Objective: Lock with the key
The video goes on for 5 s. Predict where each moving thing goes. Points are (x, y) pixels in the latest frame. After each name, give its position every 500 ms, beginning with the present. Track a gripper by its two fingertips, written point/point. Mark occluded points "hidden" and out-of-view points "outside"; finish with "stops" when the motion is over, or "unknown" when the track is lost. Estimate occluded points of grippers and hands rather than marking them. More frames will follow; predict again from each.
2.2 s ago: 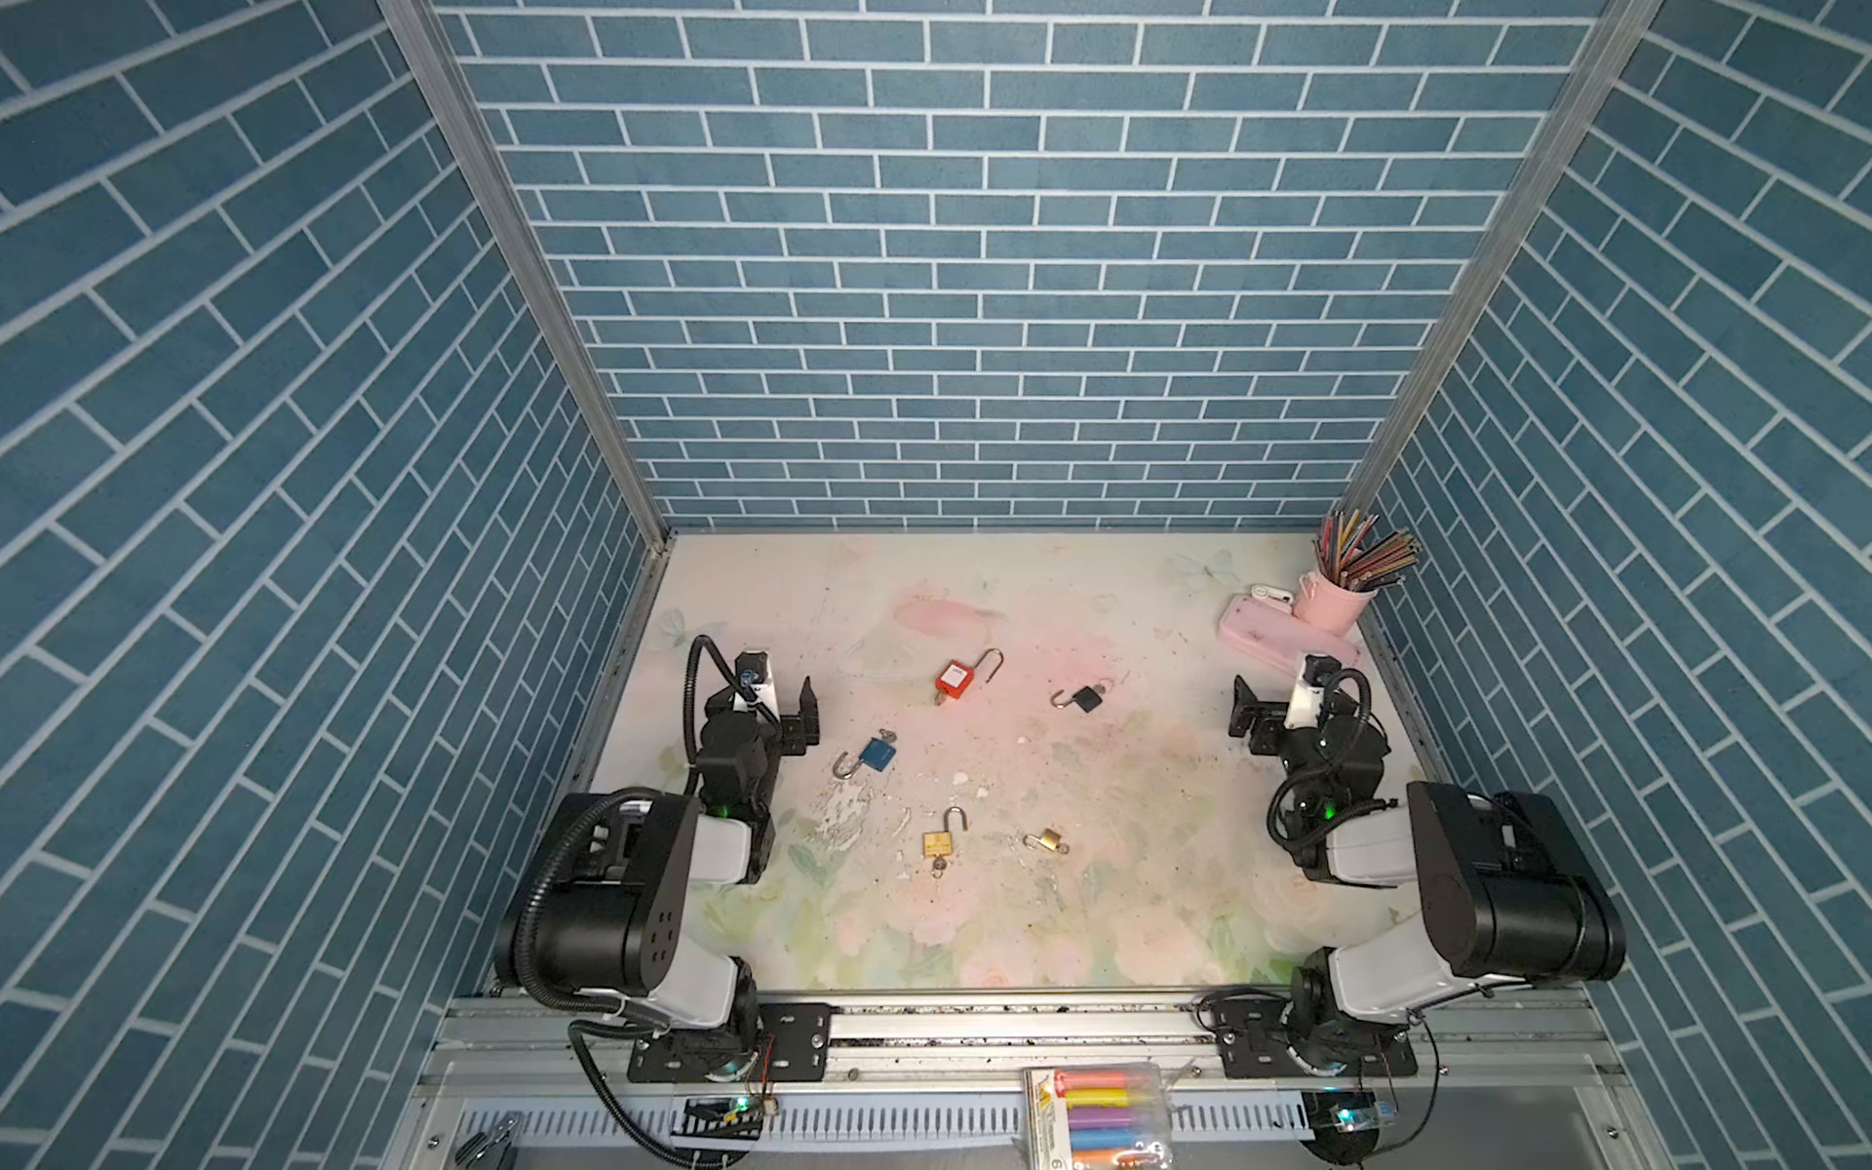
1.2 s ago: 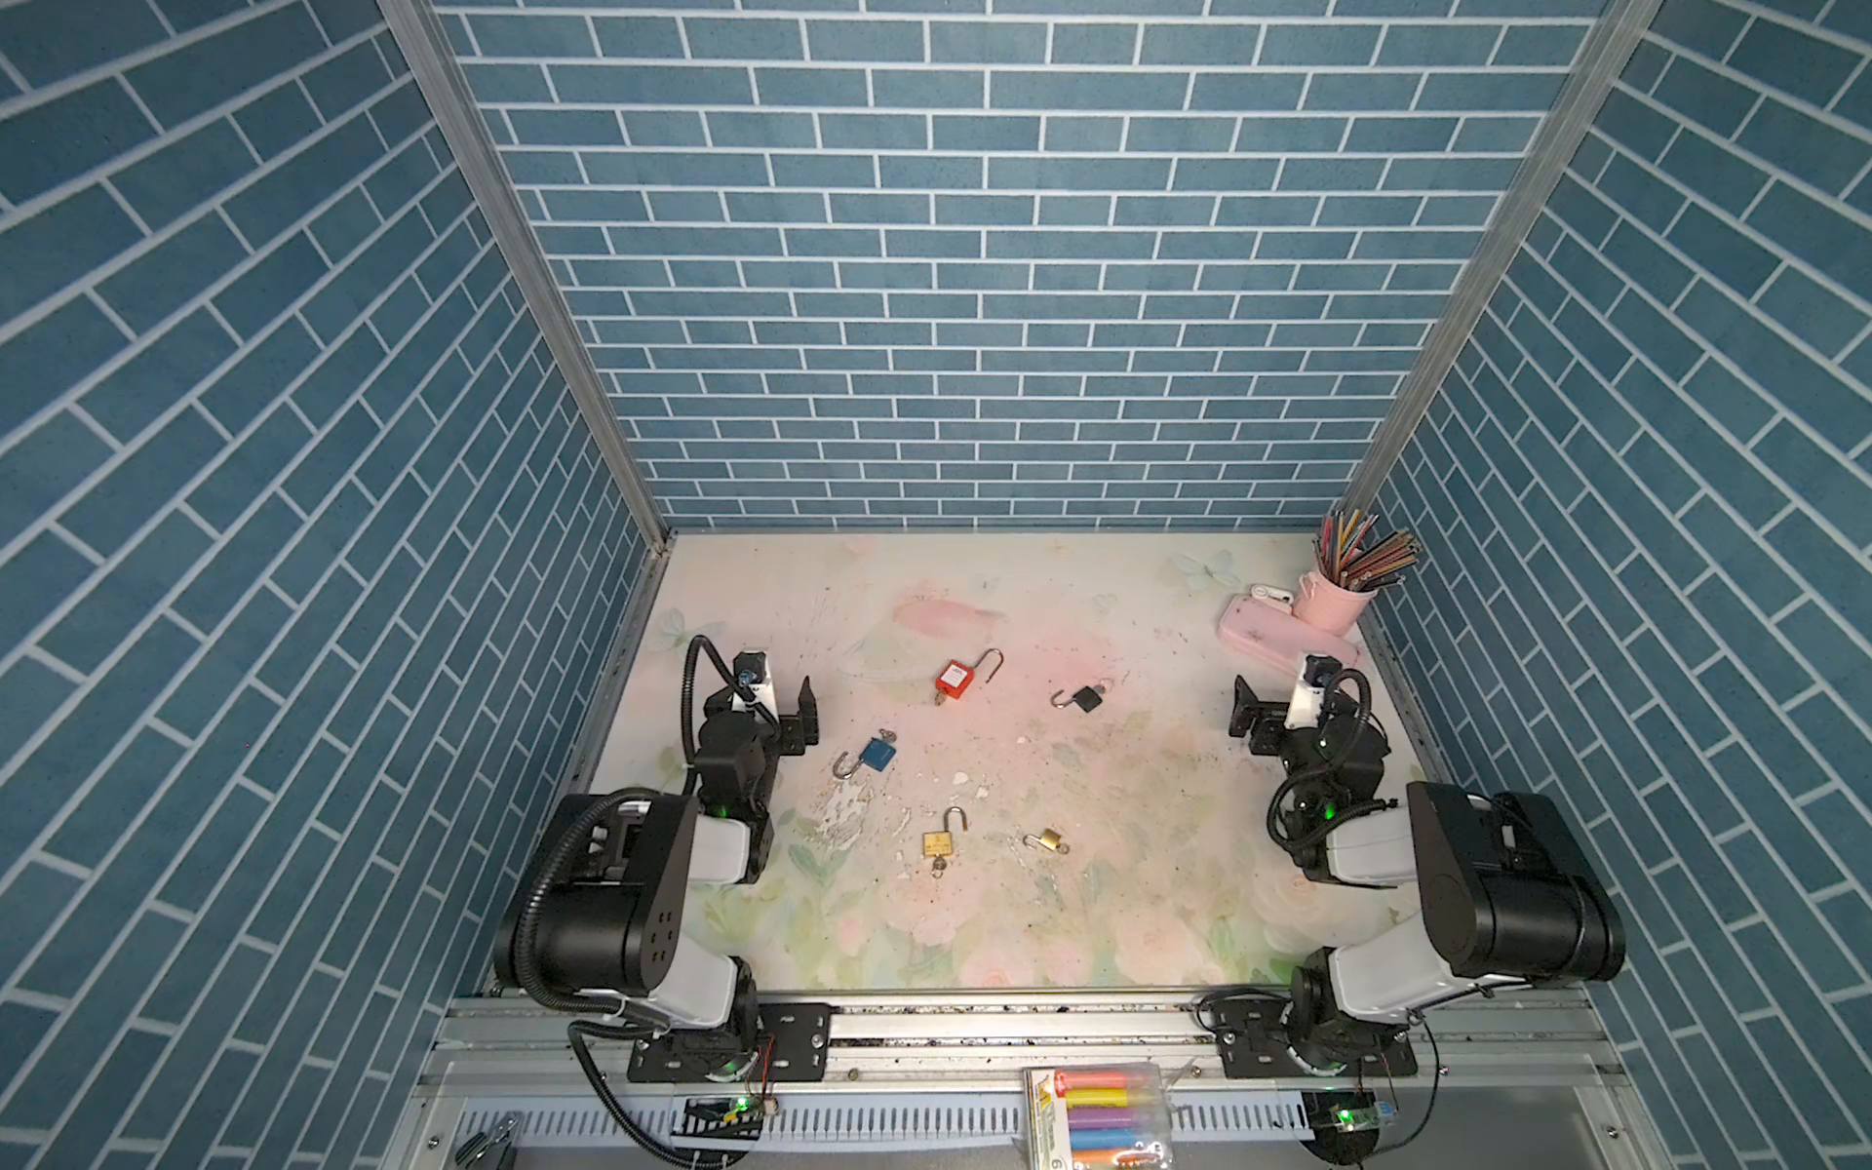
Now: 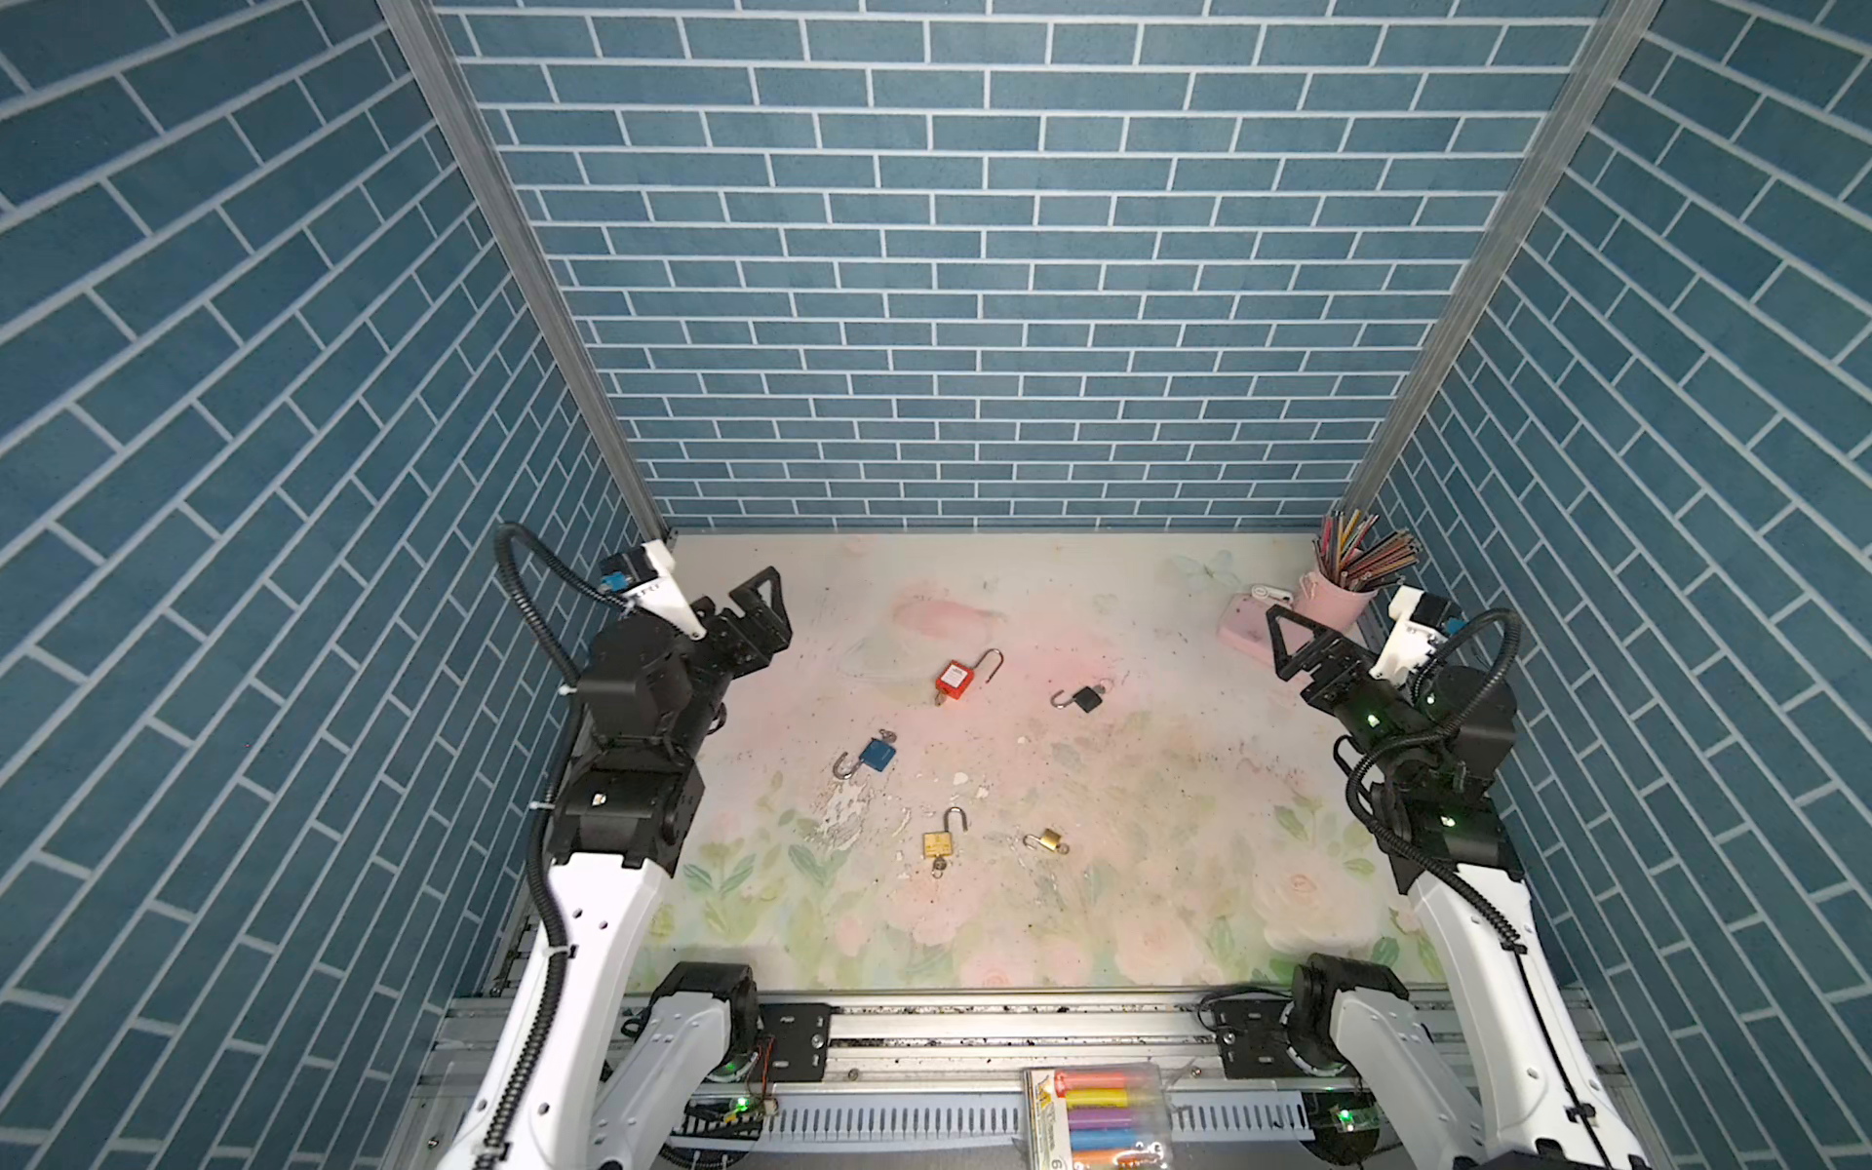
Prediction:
red padlock: (962, 676) (962, 676) (962, 676) (962, 676) (962, 676) (962, 676) (964, 676) (967, 674) (971, 670) (1006, 641) (1008, 708)
robot's left gripper: (718, 600)/(779, 574) (828, 670)/(895, 666) (878, 675)/(939, 685) (904, 679)/(960, 690) (925, 666)/(978, 683) (922, 676)/(971, 693) (930, 677)/(971, 691) (941, 674)/(970, 684) (949, 674)/(973, 684) (983, 644)/(1004, 666) (982, 683)/(991, 716)
robot's right gripper: (1273, 610)/(1314, 635) (1150, 673)/(1199, 679) (1056, 784)/(1103, 734) (1037, 831)/(1073, 767) (1038, 830)/(1075, 768) (1036, 833)/(1073, 772) (1037, 830)/(1074, 771) (1038, 828)/(1075, 769) (1043, 778)/(1092, 726) (1085, 696)/(1143, 673) (1121, 715)/(1167, 720)

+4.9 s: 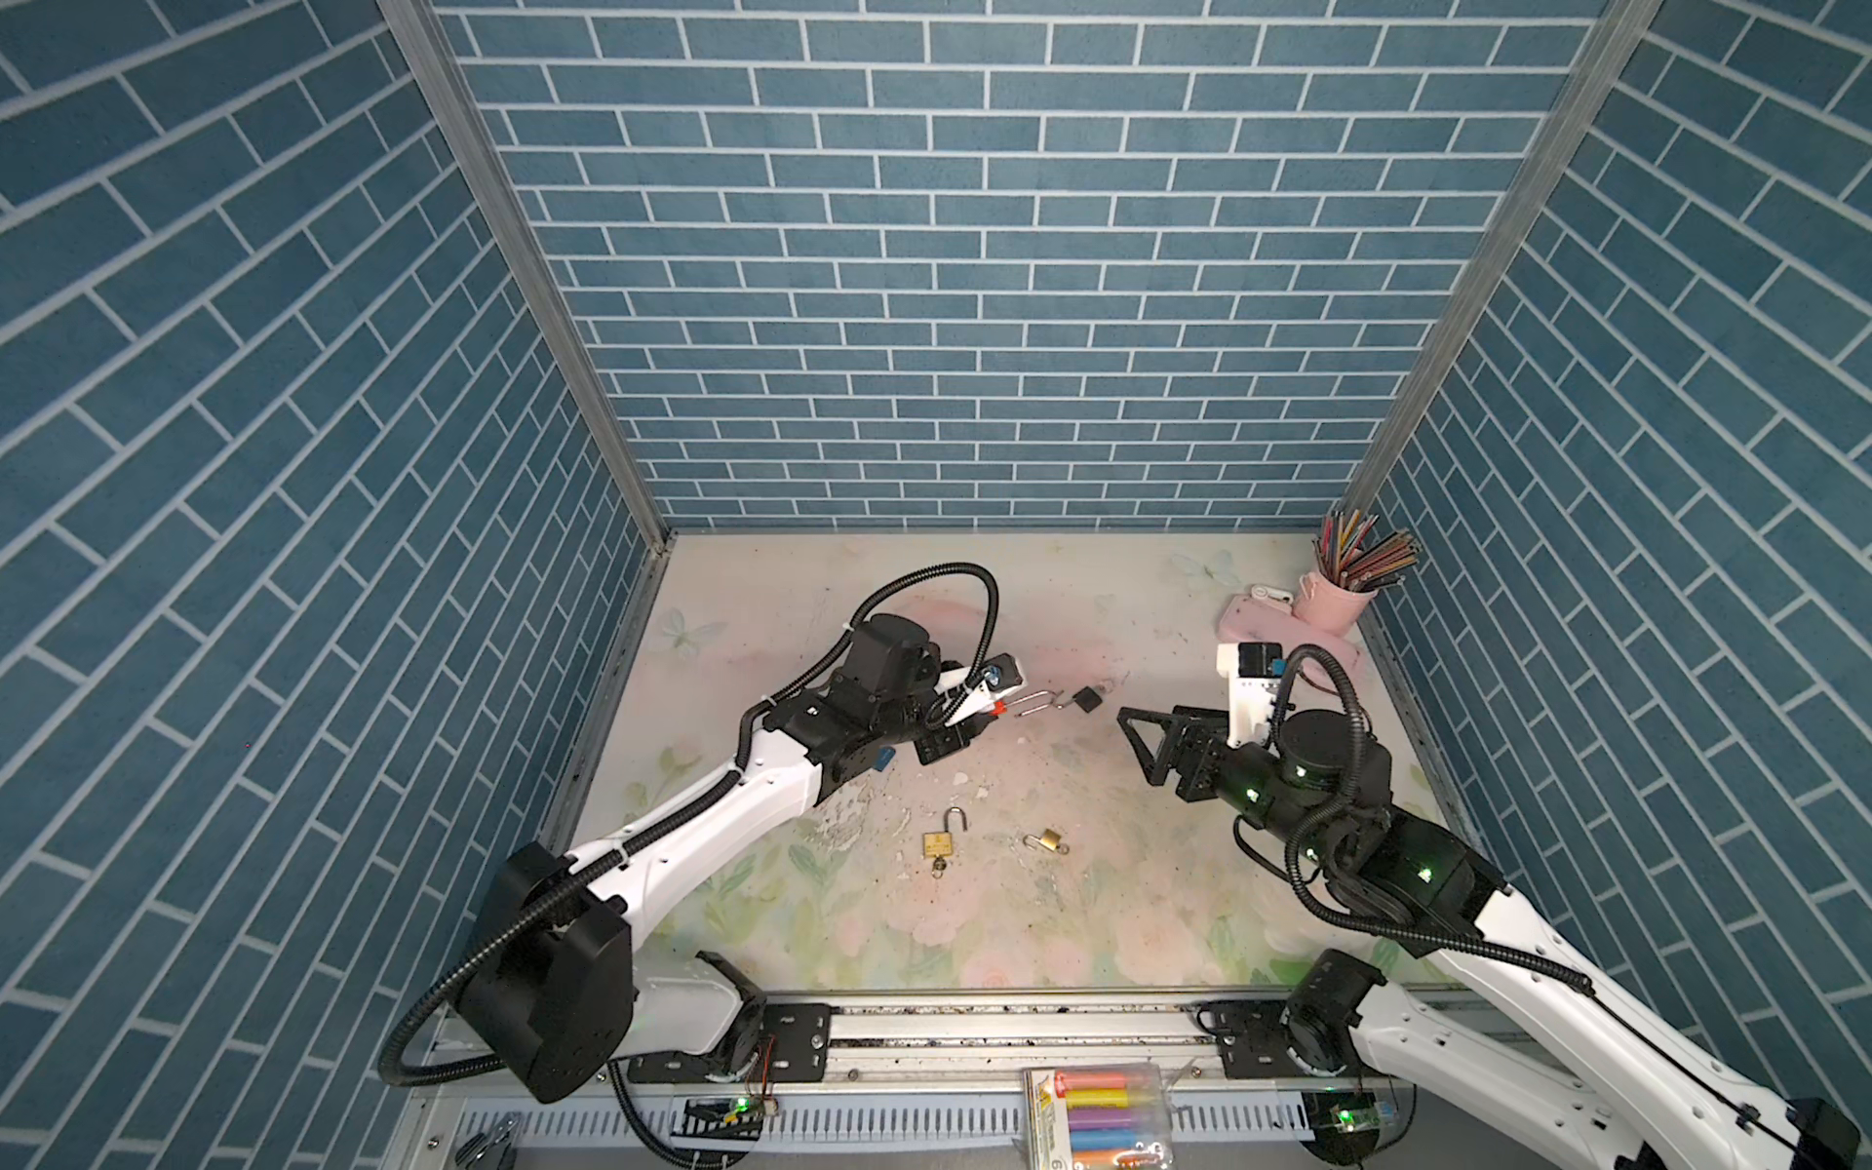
red padlock: (1009, 705) (1006, 717) (1007, 716) (1014, 722) (1020, 722) (1025, 714) (1030, 716) (1033, 710) (1038, 705) (1031, 650) (1019, 598)
robot's left gripper: (983, 686)/(994, 717) (970, 698)/(977, 730) (980, 689)/(988, 720) (994, 704)/(1000, 736) (998, 708)/(1003, 739) (1009, 693)/(1018, 725) (1022, 705)/(1030, 737) (1026, 699)/(1035, 731) (1028, 696)/(1040, 726) (1013, 655)/(1035, 678) (1012, 599)/(1035, 610)
robot's right gripper: (1123, 711)/(1172, 711) (1098, 716)/(1130, 742) (1066, 729)/(1084, 768) (1048, 716)/(1058, 747) (1046, 717)/(1051, 730) (1055, 703)/(1056, 704) (1057, 715)/(1058, 715) (1056, 713)/(1056, 713) (1057, 697)/(1063, 697) (1103, 666)/(1122, 657) (1072, 706)/(1090, 688)

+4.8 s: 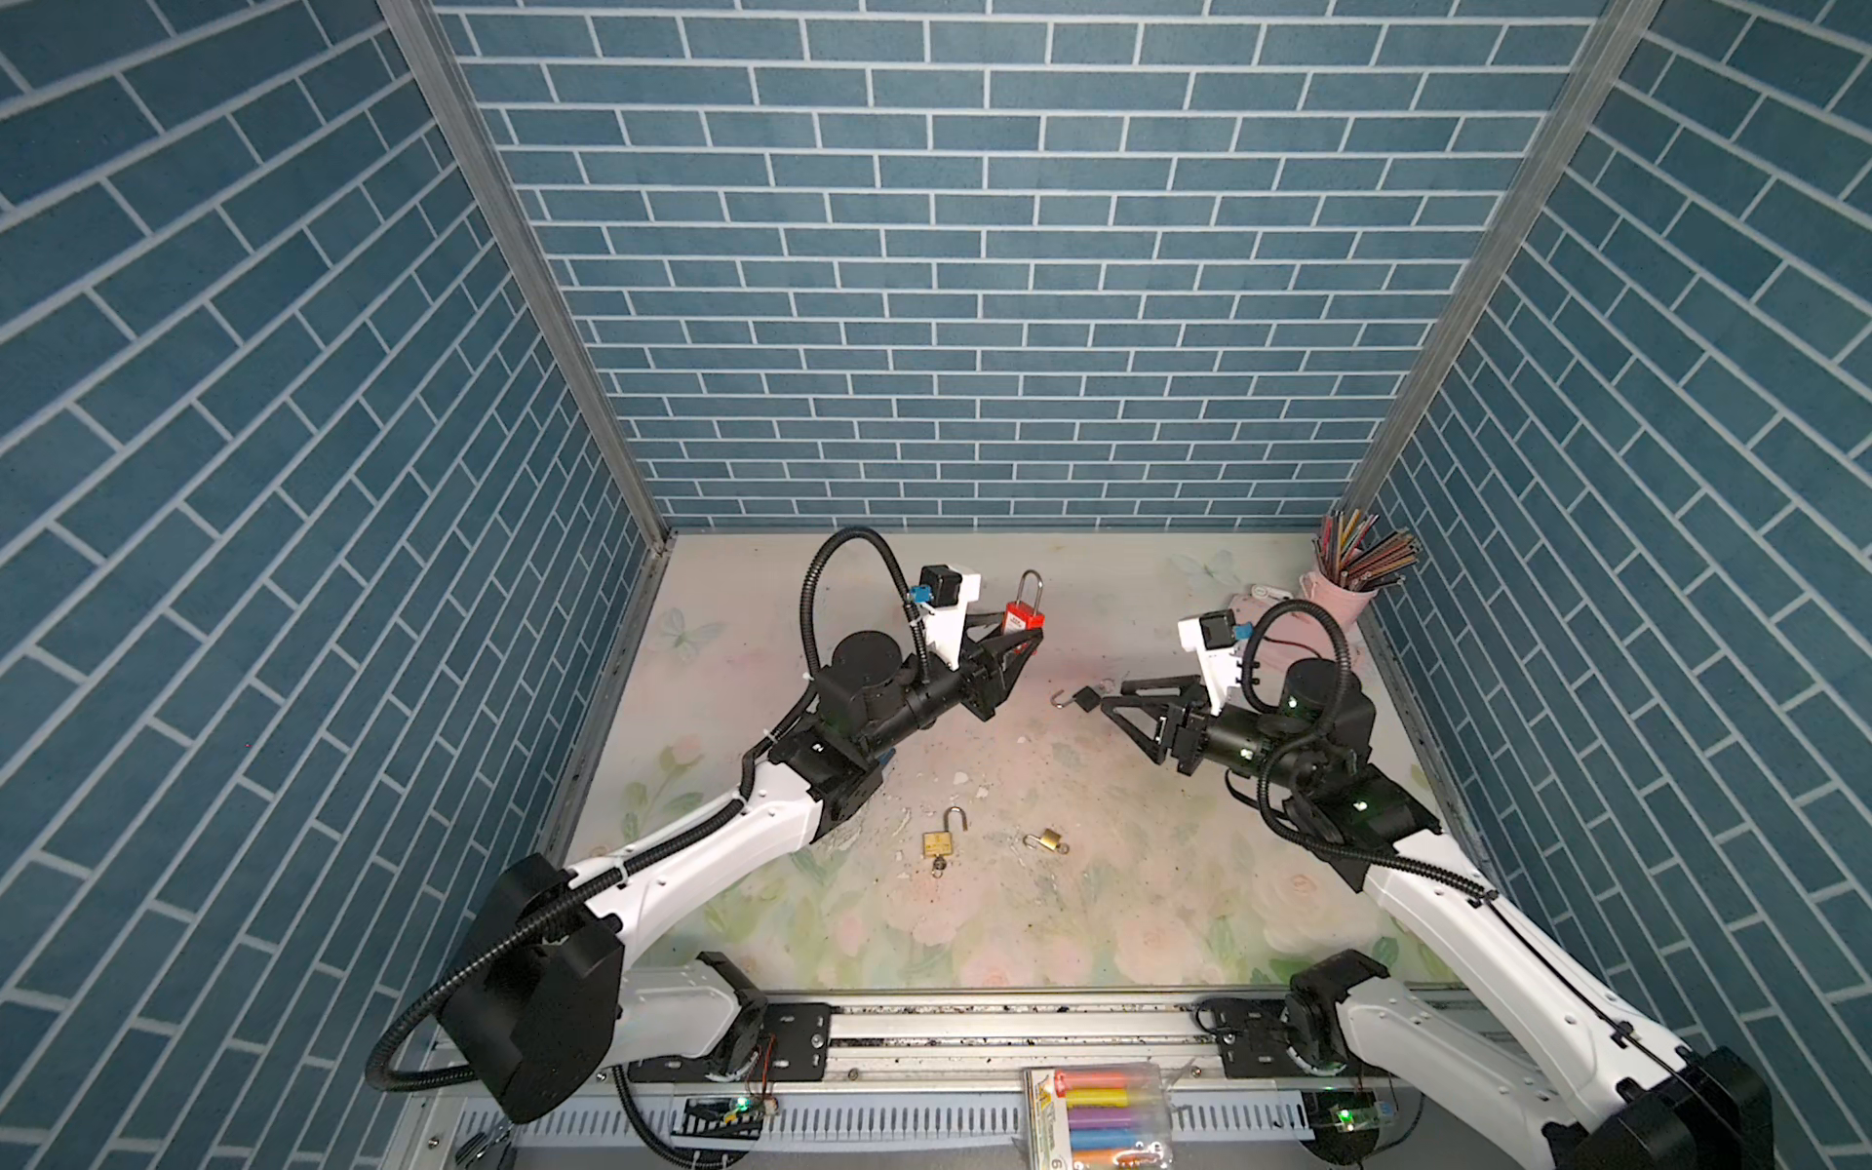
small key: hidden hidden (1021, 629) (1021, 629) (1018, 629) (1015, 629) (1012, 642) (1014, 708) stops
robot's left gripper: (1016, 617)/(1040, 632) (1007, 591)/(1029, 598) (1013, 594)/(1035, 603) (1015, 595)/(1036, 605) (1013, 588)/(1035, 595) (1002, 592)/(1031, 591) (987, 614)/(1014, 605) (882, 623)/(900, 603) (844, 601)/(865, 581) (896, 672)/(924, 668) (906, 680)/(933, 677)
robot's right gripper: (1102, 703)/(1120, 689) (1041, 690)/(1060, 670) (1020, 656)/(1040, 636) (1010, 643)/(1022, 630) (1013, 632)/(1014, 631) (1016, 633)/(1017, 632) (1009, 650)/(1009, 649) (1022, 731)/(1023, 731) stops

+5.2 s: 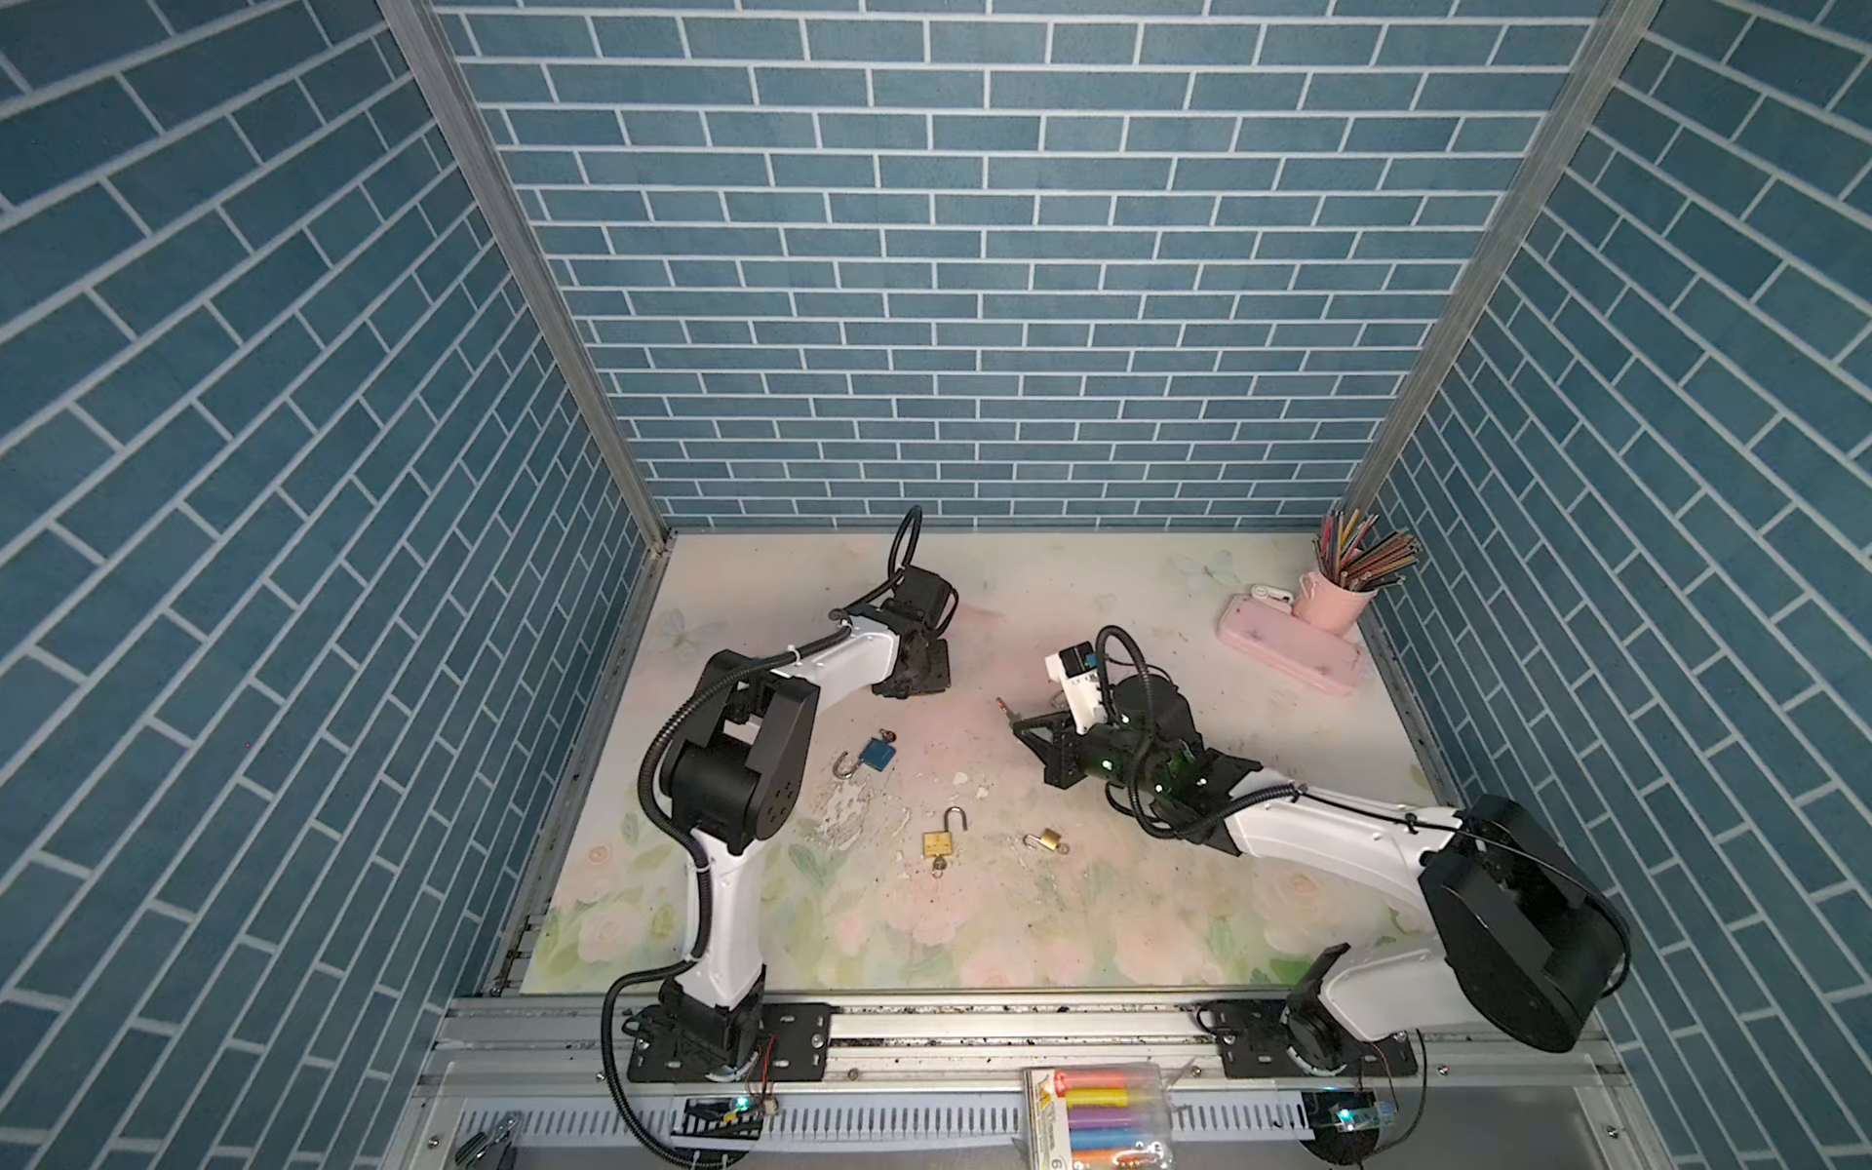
small key: (1006, 711) (1006, 708) (1009, 705) (1002, 694) (967, 674) (954, 678) stops
robot's left gripper: (907, 681)/(933, 678) (906, 683)/(933, 682) (906, 680)/(943, 680) (818, 568)/(876, 560) (743, 655)/(810, 639) (781, 656)/(841, 641) (789, 655)/(848, 641) (795, 655)/(854, 642) (797, 659)/(855, 646) (779, 655)/(839, 638) (775, 696)/(835, 677)
robot's right gripper: (1017, 727)/(1017, 727) (1017, 726)/(1018, 726) (1020, 723)/(1021, 722) (1015, 691)/(1016, 691) (974, 688)/(975, 688) (964, 688)/(965, 688) (954, 685)/(957, 686) (939, 684)/(945, 685) (931, 678)/(948, 680) (962, 640)/(988, 637) (1077, 636)/(1107, 632)

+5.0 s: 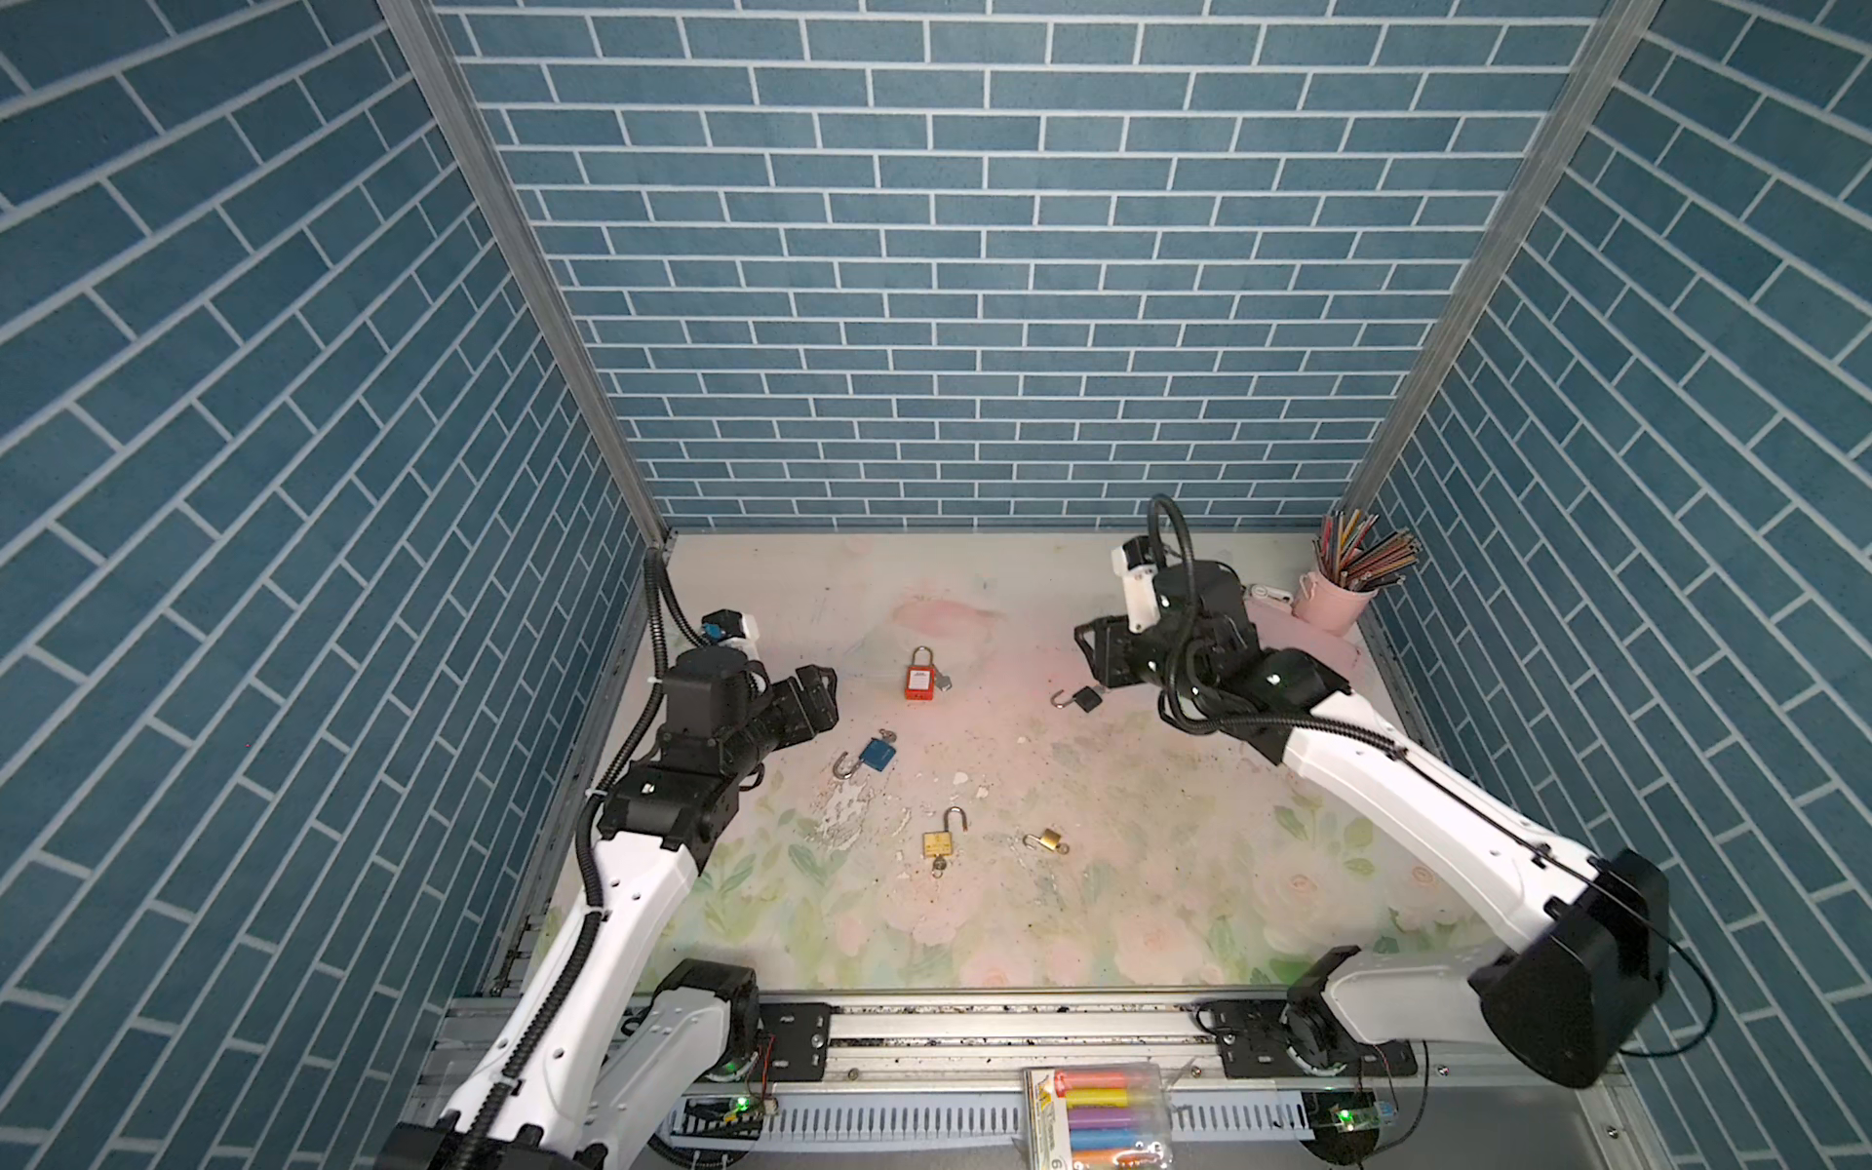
robot's left gripper: (775, 696)/(835, 677) (839, 755)/(900, 739) (863, 808)/(915, 771) (874, 790)/(924, 752) (851, 777)/(900, 741) (842, 731)/(891, 700) (840, 723)/(890, 688) (852, 754)/(883, 711) (863, 768)/(888, 728) stops
robot's right gripper: (1077, 636)/(1107, 632) (1103, 744)/(1146, 738) (1097, 771)/(1144, 759) (1035, 776)/(1079, 752) (1030, 769)/(1073, 744) (1024, 760)/(1066, 736) (1029, 770)/(1071, 747) stops

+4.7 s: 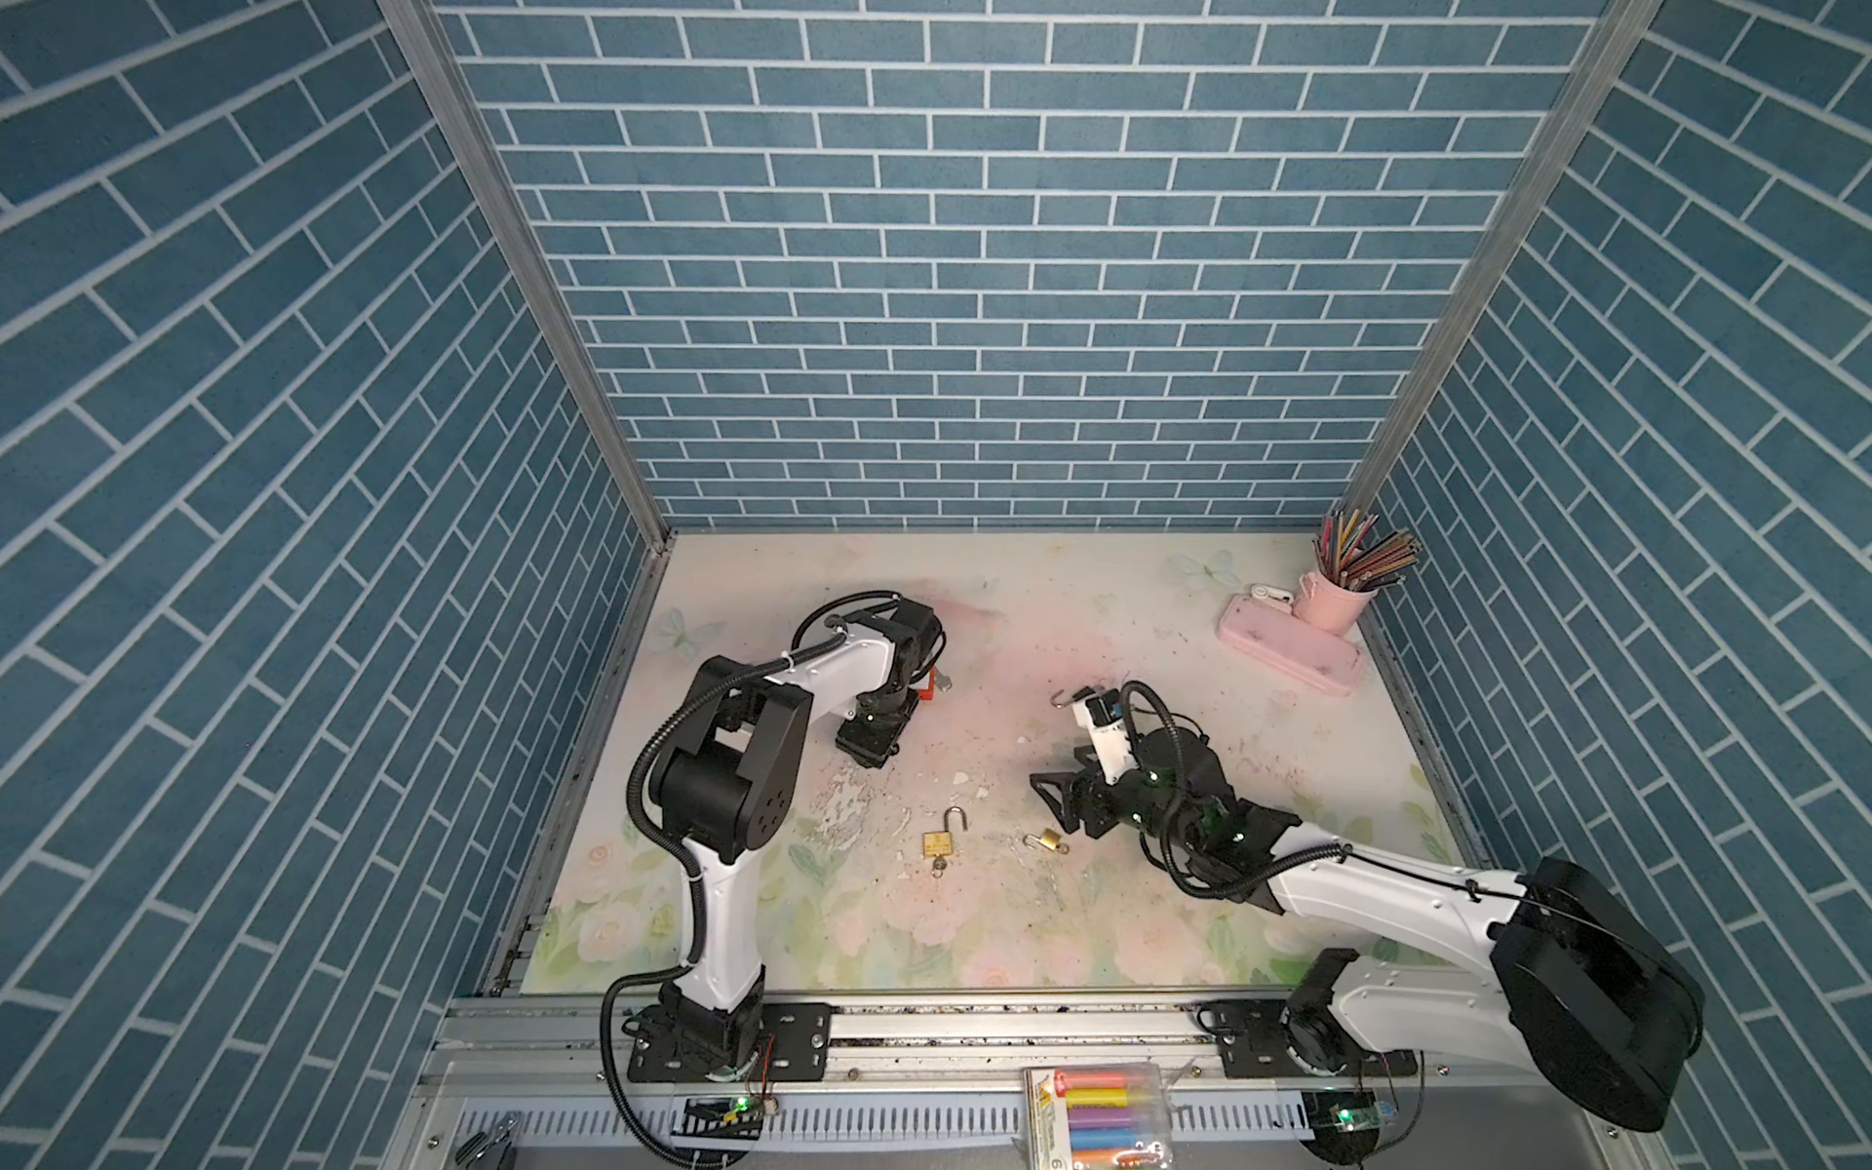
robot's left gripper: (863, 765)/(883, 730) (864, 757)/(878, 736) (868, 755)/(890, 740) (919, 695)/(944, 698) (991, 694)/(1006, 720) (1010, 702)/(1019, 734) (1020, 710)/(1027, 744) (1029, 718)/(1035, 752) (1029, 706)/(1037, 738) stops
robot's right gripper: (1031, 780)/(1072, 755) (1032, 780)/(1073, 756) (1062, 734)/(1108, 714) (1107, 685)/(1157, 671) (1085, 745)/(1119, 716) (1065, 763)/(1093, 735) (1054, 740)/(1084, 713) (1070, 715)/(1104, 694) (1108, 679)/(1144, 680) (1075, 703)/(1097, 715) (1067, 706)/(1079, 714)

